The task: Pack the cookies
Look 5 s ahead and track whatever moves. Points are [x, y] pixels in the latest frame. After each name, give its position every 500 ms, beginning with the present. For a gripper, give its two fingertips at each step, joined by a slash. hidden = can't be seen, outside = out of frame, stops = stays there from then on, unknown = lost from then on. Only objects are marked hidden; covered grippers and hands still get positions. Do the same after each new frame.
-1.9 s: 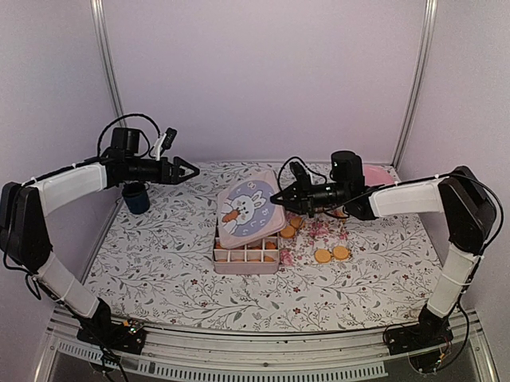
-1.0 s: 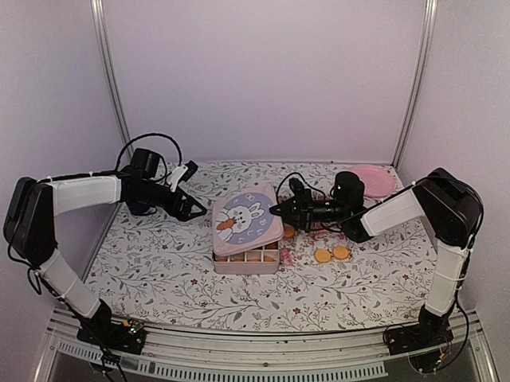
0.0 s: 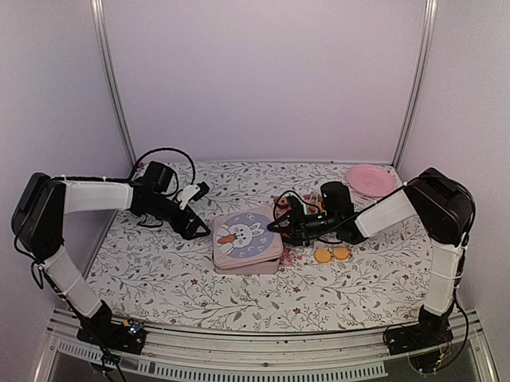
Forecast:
robot's left gripper: [195, 217]/[209, 233] [198, 224]/[211, 240] [200, 227]/[212, 243] [204, 225]/[215, 240] [206, 228]/[217, 242] [208, 221]/[220, 233] [212, 210]/[224, 222] [194, 206]/[206, 218] [193, 231]/[203, 244] [200, 222]/[213, 234] [201, 215]/[215, 226]
robot's right gripper: [269, 228]/[272, 236] [270, 228]/[277, 235] [273, 233]/[284, 238] [269, 237]/[283, 240] [267, 236]/[281, 239] [264, 233]/[278, 235] [268, 235]/[282, 236] [269, 235]/[284, 235] [269, 236]/[283, 237] stops

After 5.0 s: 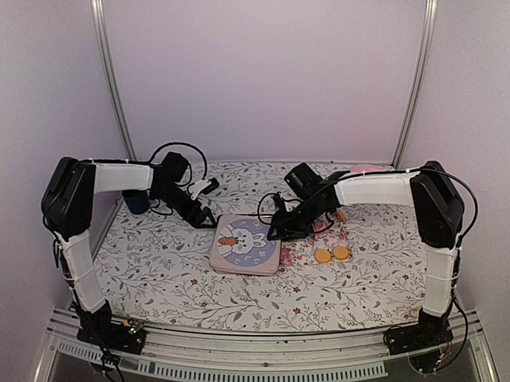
robot's left gripper: [201, 215]/[214, 226] [206, 214]/[217, 225] [210, 223]/[221, 234] [214, 217]/[226, 228] [217, 211]/[228, 222] [218, 207]/[229, 217] [216, 212]/[224, 221] [222, 213]/[227, 220] [228, 213]/[230, 216] [203, 190]/[215, 197] [147, 191]/[167, 198]
robot's right gripper: [269, 238]/[282, 239] [269, 237]/[283, 238] [268, 235]/[281, 236] [269, 232]/[281, 233] [269, 227]/[281, 228] [269, 220]/[280, 222] [270, 220]/[280, 222] [270, 219]/[279, 221] [270, 217]/[280, 219] [276, 199]/[298, 201] [336, 174]/[364, 178]

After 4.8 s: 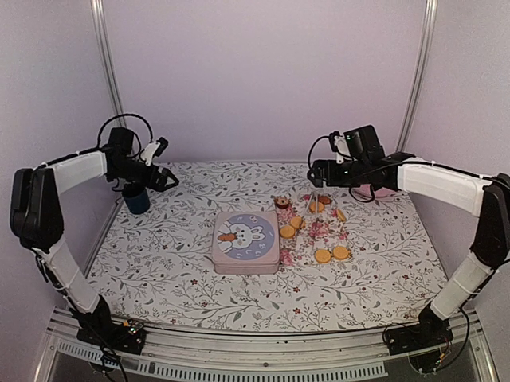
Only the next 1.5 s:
robot's left gripper: [160, 176]/[177, 184] [133, 205]/[156, 211] [126, 196]/[152, 202] [126, 212]/[151, 220]
robot's right gripper: [309, 175]/[337, 176] [373, 194]/[402, 198] [389, 202]/[417, 205] [391, 195]/[418, 198]

